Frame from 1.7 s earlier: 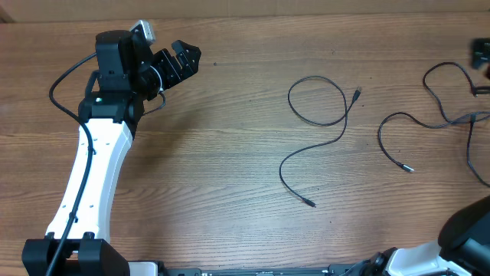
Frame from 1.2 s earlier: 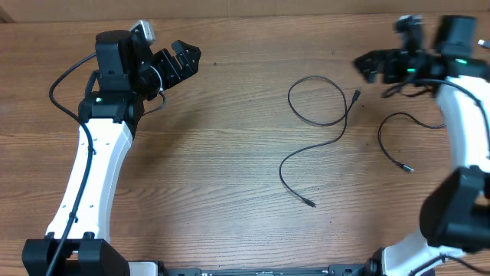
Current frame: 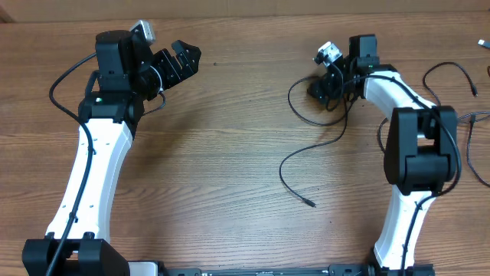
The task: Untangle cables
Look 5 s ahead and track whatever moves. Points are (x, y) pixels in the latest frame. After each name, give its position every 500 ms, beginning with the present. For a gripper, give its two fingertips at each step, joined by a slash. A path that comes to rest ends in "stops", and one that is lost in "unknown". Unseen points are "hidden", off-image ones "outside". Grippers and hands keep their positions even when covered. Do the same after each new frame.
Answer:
black USB cable: (319, 132) (327, 113) (335, 94) (342, 75) (404, 70) (465, 65) (475, 66) stops
robot's right gripper: (311, 91)/(333, 72) (315, 88)/(320, 83) (322, 84)/(322, 84) (379, 9)/(379, 9) outside outside outside (392, 32)/(431, 27) (313, 56)/(345, 43) stops

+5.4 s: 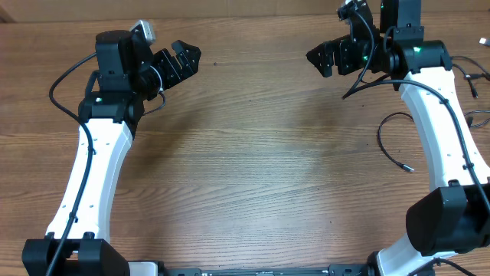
robot's left gripper: (170, 69)/(198, 52) (167, 69)/(196, 52) (172, 77)/(204, 69) (188, 59)/(227, 74) (184, 67)/(224, 85) (176, 78)/(217, 95) (164, 91)/(207, 105) (151, 106)/(195, 119) (141, 127)/(186, 137) (135, 139)/(180, 146) (141, 148)/(183, 153)

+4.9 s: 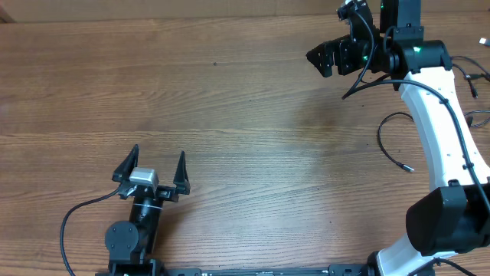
robot's left gripper: (140, 146)/(182, 152) (141, 154)/(182, 158) (137, 160)/(178, 162) stops
robot's right gripper: (310, 57)/(342, 44) (310, 57)/(342, 44) (310, 57)/(342, 44) (310, 57)/(342, 44) (310, 57)/(342, 44) (310, 57)/(342, 44) (310, 58)/(341, 45) (303, 63)/(334, 49) (293, 74)/(323, 61) (298, 98)/(330, 77) (310, 140)/(345, 118)

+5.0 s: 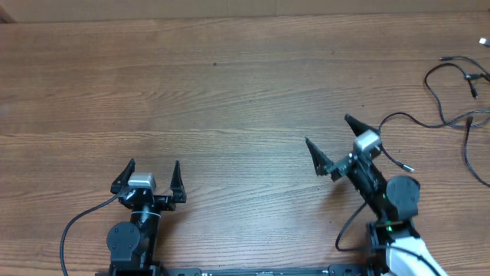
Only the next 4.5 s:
robot's right gripper: (310, 140)/(345, 118) (314, 154)/(349, 134) (315, 162)/(351, 142) (322, 171)/(359, 151) (325, 168)/(363, 151) (334, 163)/(374, 150) stops

